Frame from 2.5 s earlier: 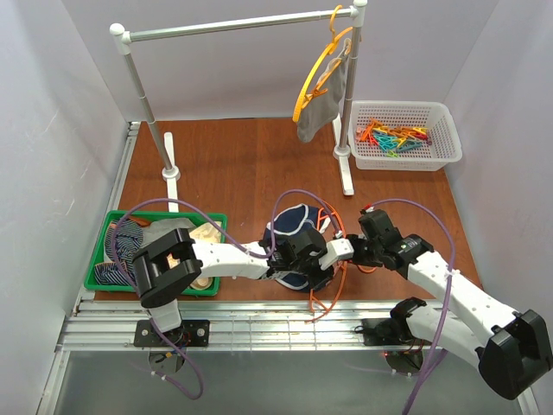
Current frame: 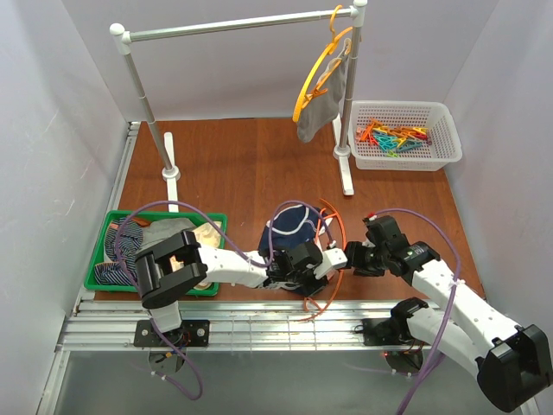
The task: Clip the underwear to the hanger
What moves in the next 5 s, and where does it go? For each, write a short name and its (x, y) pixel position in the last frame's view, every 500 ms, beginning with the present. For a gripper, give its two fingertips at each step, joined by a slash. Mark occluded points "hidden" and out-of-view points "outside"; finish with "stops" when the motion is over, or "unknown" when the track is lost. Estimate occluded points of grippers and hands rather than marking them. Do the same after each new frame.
navy underwear with white trim: (294, 248) (292, 250) (291, 251) (292, 253) (292, 254) (292, 255) (292, 256) stops
pink clothespin: (333, 272) (324, 274) (321, 275) (322, 276) (320, 278) (319, 279) hidden (321, 277) (326, 281) (331, 282) (342, 256)
left gripper: (309, 294)/(316, 290) (299, 294)/(306, 291) (296, 295)/(303, 292) (298, 294)/(305, 291) (299, 293)/(306, 290) (300, 293)/(307, 290) (307, 294)/(315, 292) (295, 280)/(304, 274) (288, 281)/(297, 274) (290, 280)/(298, 273) (313, 256)/(319, 253)
right gripper: (334, 265)/(337, 271) (328, 268)/(331, 272) (324, 269)/(326, 273) (323, 270)/(326, 274) (320, 274)/(322, 278) (318, 275)/(320, 280) (318, 274)/(320, 278) (321, 271)/(324, 275) (327, 275)/(330, 279) (334, 276)/(336, 281) (345, 252)/(347, 256)

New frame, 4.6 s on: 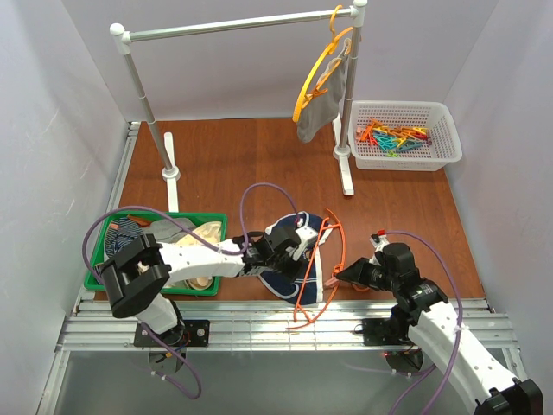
navy underwear with white trim: (293, 258) (290, 260) (289, 253) (289, 244) stops
orange plastic hanger: (327, 269) (327, 269) (327, 262) (324, 245) (323, 241) (324, 241) (325, 243) stops
pink clothespin: (332, 282) (345, 250) (346, 251) (342, 253) (335, 257) (335, 257) (333, 262) (330, 264) (328, 266) (326, 269) (326, 271)
left gripper: (292, 278)/(300, 271) (318, 250)/(324, 248) (318, 229)/(324, 227) (303, 208)/(309, 207) (300, 207)/(306, 207) (302, 237)/(310, 232) (303, 252)/(312, 247) (307, 258)/(316, 252) (306, 253)/(314, 249) (305, 248)/(312, 245) (305, 245)/(312, 244)
right gripper: (335, 276)/(338, 280) (347, 246)/(349, 250) (348, 246)/(350, 250) (345, 248)/(347, 253) (338, 252)/(340, 257) (337, 252)/(339, 256) (335, 256)/(337, 261) (333, 258)/(336, 262) (331, 260)/(333, 265) (329, 263)/(331, 267) (328, 265)/(330, 270)

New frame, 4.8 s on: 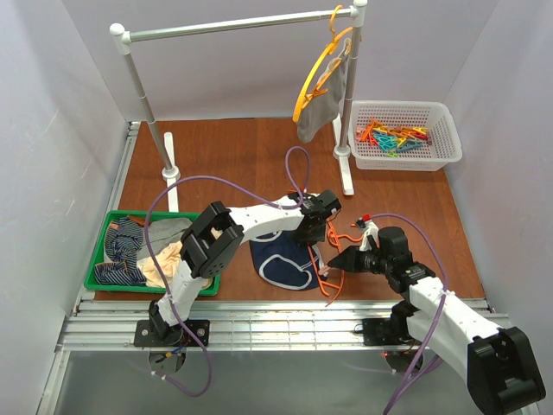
orange plastic hanger: (325, 245) (327, 246) (331, 246) (334, 246) (336, 245) (338, 243) stops
left gripper: (304, 245)/(311, 244) (306, 245)/(313, 244) (309, 245)/(316, 244) (311, 245)/(318, 244) (313, 245)/(320, 243) (313, 245)/(320, 242) (315, 244)/(322, 242) (316, 243)/(322, 240) (312, 236)/(318, 232) (308, 230)/(313, 225) (305, 224)/(308, 217)
right gripper: (327, 264)/(330, 268) (328, 267)/(331, 272) (329, 266)/(332, 270) (330, 263)/(333, 267) (330, 262)/(333, 266) (330, 261)/(333, 266) (331, 261)/(334, 265) (333, 257)/(336, 262) (340, 242)/(343, 247) (347, 228)/(350, 233) (354, 213)/(357, 219)

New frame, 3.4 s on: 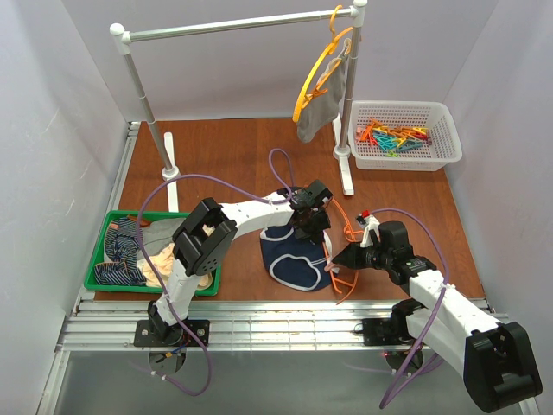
left gripper: (316, 244)/(323, 241) (313, 238)/(318, 234) (309, 231)/(314, 226) (305, 225)/(309, 219) (302, 219)/(304, 211) (298, 213)/(300, 204) (294, 207)/(295, 196) (291, 201)/(290, 189) (287, 195)/(286, 182) stops
right gripper: (332, 260)/(334, 265) (339, 245)/(341, 250) (346, 231)/(348, 236) (353, 216)/(355, 222) (359, 201)/(363, 207) (366, 186)/(370, 193) (373, 171)/(377, 179) (380, 156)/(384, 165) (386, 144)/(389, 152) (383, 147)/(386, 154) (381, 149)/(384, 155)

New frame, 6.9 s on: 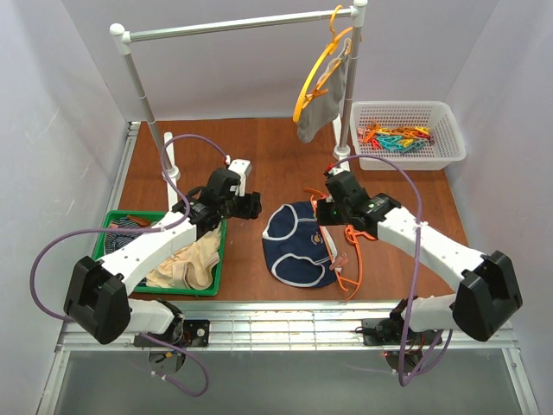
lime green clothespin: hidden (297, 239) (299, 242) hidden hidden hidden hidden hidden hidden hidden (325, 252)
left gripper: (257, 218)/(259, 204) (260, 237)/(264, 222) (291, 248)/(302, 239) (295, 243)/(306, 238) (296, 243)/(307, 239) (297, 240)/(307, 238) (295, 237)/(302, 236) (294, 235)/(300, 234) (294, 233)/(299, 232) (303, 227)/(308, 226) (319, 254)/(322, 251)
right gripper: (317, 221)/(319, 226) (294, 233)/(298, 236) (326, 207)/(329, 215) (344, 207)/(347, 214) (346, 213)/(350, 221) (340, 213)/(345, 220) (335, 216)/(339, 222) (332, 218)/(336, 222) (331, 219)/(335, 223) (332, 205)/(335, 208) (327, 222)/(329, 227)

